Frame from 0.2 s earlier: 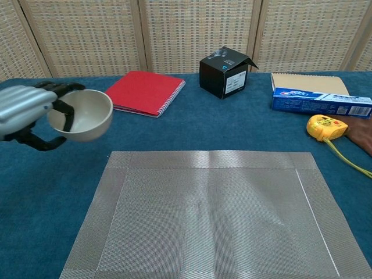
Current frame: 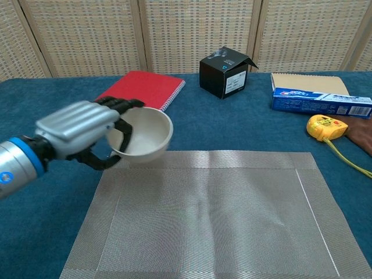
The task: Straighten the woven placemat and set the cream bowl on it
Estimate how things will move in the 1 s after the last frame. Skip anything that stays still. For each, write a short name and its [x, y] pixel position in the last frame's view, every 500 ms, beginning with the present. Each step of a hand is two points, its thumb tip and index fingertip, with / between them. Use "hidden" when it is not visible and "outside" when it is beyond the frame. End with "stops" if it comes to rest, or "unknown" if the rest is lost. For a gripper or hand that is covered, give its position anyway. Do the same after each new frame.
cream bowl: [139, 135] [203, 176] [204, 181]
silver robot hand: [119, 158]/[122, 151] [177, 198]/[181, 191] [154, 203]/[184, 160]

